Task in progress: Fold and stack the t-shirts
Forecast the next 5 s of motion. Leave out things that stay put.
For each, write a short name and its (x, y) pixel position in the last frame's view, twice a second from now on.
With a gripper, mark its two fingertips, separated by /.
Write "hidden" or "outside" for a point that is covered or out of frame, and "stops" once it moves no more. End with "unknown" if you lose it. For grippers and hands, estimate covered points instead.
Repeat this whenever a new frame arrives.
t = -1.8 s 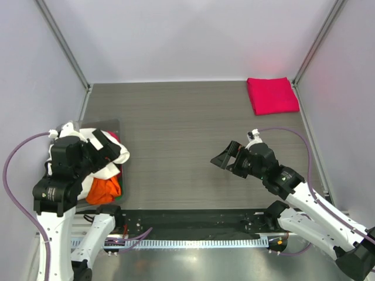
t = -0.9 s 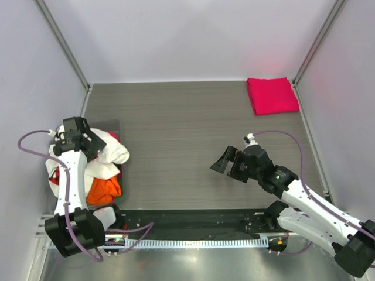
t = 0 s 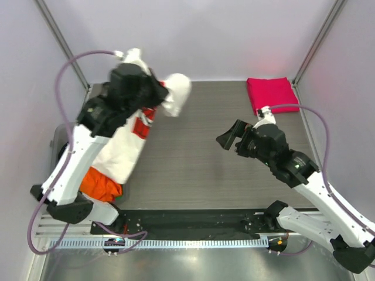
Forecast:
white t-shirt with red print: (134, 128) (225, 167) (226, 167) (226, 167) (226, 167) (220, 146) (221, 129) (231, 132) (231, 132) (233, 142) (236, 159)
robot's left gripper: (170, 92)/(170, 92) (203, 165)/(224, 171) (156, 157)/(176, 156) (137, 163)/(158, 161) (132, 164)/(154, 163) (133, 165)/(154, 163) (130, 165)/(151, 161) (149, 161)/(168, 157) (176, 150)/(181, 149) (186, 137)/(186, 137) (186, 194)/(201, 210)
robot's right gripper: (218, 138)/(236, 144) (254, 138)/(274, 148) (246, 143)/(266, 152) (248, 133)/(263, 139) (248, 128)/(255, 131) (244, 115)/(244, 115) (269, 117)/(269, 117) (259, 137)/(260, 137) (259, 139)/(259, 139) (260, 133)/(260, 134) (277, 109)/(277, 109)

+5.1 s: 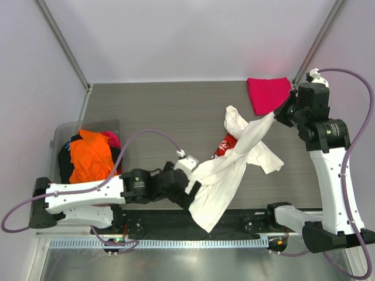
white t-shirt with red print: (233, 164) (226, 169) (226, 169) (226, 169) (224, 156) (218, 124) (267, 156) (233, 162) (206, 166) (202, 167) (202, 164)
robot's left gripper: (175, 183)/(193, 197) (141, 175)/(160, 171) (154, 178)/(167, 174) (162, 177)/(163, 176) (161, 139)/(161, 139) (129, 93)/(129, 93) (82, 88)/(82, 88) (134, 61)/(134, 61) (142, 116)/(151, 110) (141, 126)/(150, 120) (149, 143)/(156, 138)
robot's right gripper: (277, 111)/(277, 111) (275, 119)/(275, 119) (272, 123)/(272, 123) (271, 125)/(271, 125) (276, 102)/(276, 102) (332, 59)/(332, 59) outside outside (236, 83)/(255, 86) (239, 119)/(258, 126) (241, 136)/(259, 142)

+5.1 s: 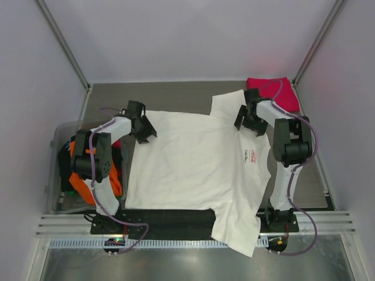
white t-shirt with red print: (202, 164) (202, 147) (202, 147) (203, 147) (207, 148) (207, 148) (207, 146) (206, 137) (206, 133) stops
robot's left gripper: (149, 141)/(156, 136) (148, 130)/(154, 124) (145, 140)/(154, 134) (150, 163)/(158, 158) (151, 161)/(158, 156) (148, 167)/(157, 162) (147, 164)/(157, 160) (147, 142)/(155, 138) (140, 151)/(148, 145) (141, 178)/(150, 172) (135, 174)/(143, 167)
robot's right gripper: (240, 130)/(257, 136) (234, 113)/(251, 118) (239, 130)/(258, 137) (240, 155)/(256, 165) (256, 145)/(273, 155) (242, 145)/(261, 155) (247, 157)/(265, 166) (244, 135)/(261, 142) (250, 128)/(270, 136) (248, 162)/(266, 172) (247, 165)/(263, 178)

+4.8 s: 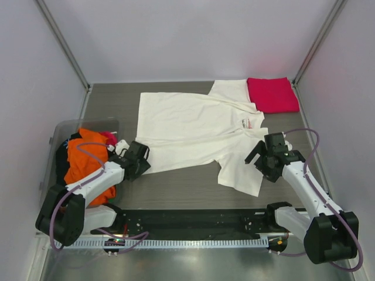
robot's left gripper: (136, 174)/(145, 167) (138, 173)/(141, 169) (140, 169)/(140, 169) (138, 169)/(138, 169) (137, 164)/(137, 164) (131, 173)/(131, 173) (135, 166)/(135, 166) (133, 150)/(133, 150) (133, 146)/(133, 146) (129, 131)/(136, 124) (127, 151)/(135, 146)
robot's right gripper: (247, 163)/(263, 176) (248, 166)/(263, 180) (244, 178)/(259, 192) (252, 181)/(252, 181) (265, 162)/(265, 162) (272, 170)/(272, 170) (264, 145)/(264, 145) (259, 120)/(259, 120) (255, 108)/(255, 108) (245, 101)/(264, 107) (235, 139)/(247, 145)

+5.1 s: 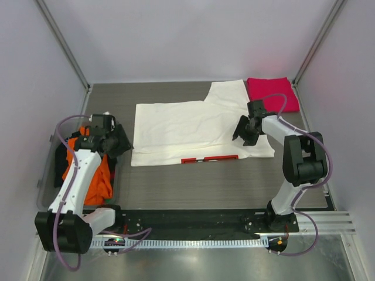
white t-shirt with red print: (203, 128) (203, 128) (203, 128) (203, 128) (203, 128) (203, 128) (203, 127) (205, 127) (206, 144) (207, 148) (207, 149)
robot's left gripper: (124, 152)/(133, 147) (121, 157)/(130, 153) (121, 158)/(130, 153) (122, 158)/(131, 153) (140, 169)/(149, 164) (140, 166)/(150, 160) (141, 159)/(146, 156) (138, 139)/(138, 139) (136, 174)/(138, 173) (127, 166)/(140, 155) (120, 162)/(136, 155)
robot's right gripper: (234, 139)/(244, 144) (237, 141)/(240, 142) (233, 127)/(234, 127) (216, 109)/(231, 114) (254, 144)/(269, 153) (257, 154)/(271, 164) (260, 150)/(265, 154) (276, 137)/(276, 137) (275, 168)/(275, 168) (271, 147)/(281, 163) (237, 91)/(252, 98)

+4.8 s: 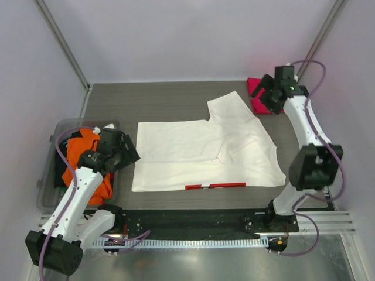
white t-shirt with red print: (207, 149) (207, 149) (207, 149) (207, 149) (207, 149) (207, 151) (207, 153) (206, 154) (206, 156) (206, 161) (206, 164)
robot's left gripper: (123, 164)/(138, 157) (120, 161)/(136, 155) (118, 160)/(133, 153) (117, 160)/(132, 153) (122, 158)/(136, 151) (136, 122)/(148, 116) (138, 126)/(147, 122) (142, 125)/(142, 124) (139, 127)/(140, 127) (137, 139)/(137, 139) (135, 147)/(136, 147)
robot's right gripper: (251, 99)/(267, 110) (228, 90)/(242, 96) (228, 89)/(241, 93) (230, 92)/(232, 92) (233, 96)/(233, 96) (235, 98)/(235, 98) (237, 113)/(237, 113) (239, 113)/(239, 113) (254, 117)/(254, 117) (263, 136)/(263, 136) (270, 150)/(270, 150)

